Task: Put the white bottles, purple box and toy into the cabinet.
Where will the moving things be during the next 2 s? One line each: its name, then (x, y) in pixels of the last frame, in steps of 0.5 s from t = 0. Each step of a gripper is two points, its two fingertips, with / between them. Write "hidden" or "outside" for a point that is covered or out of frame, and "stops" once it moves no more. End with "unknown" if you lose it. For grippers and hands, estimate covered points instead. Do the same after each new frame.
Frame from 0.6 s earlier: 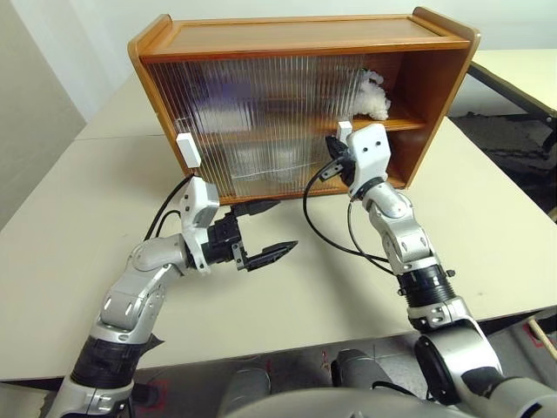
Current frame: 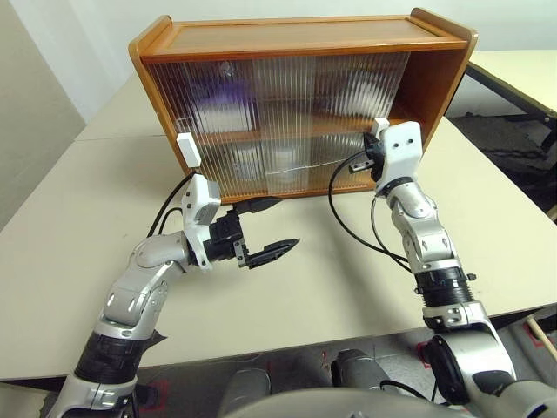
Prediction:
ribbed glass sliding door: (327, 118) (361, 116) (374, 116) (370, 115) (366, 115)
left gripper: (283, 199)/(299, 240) (284, 199)/(302, 241) (286, 201)/(303, 243) (281, 202)/(298, 243) (203, 204)/(234, 226)
right gripper: (366, 132)/(388, 130) (399, 132)/(422, 129) (403, 139)/(429, 134) (411, 162)/(447, 155) (438, 177)/(480, 170)

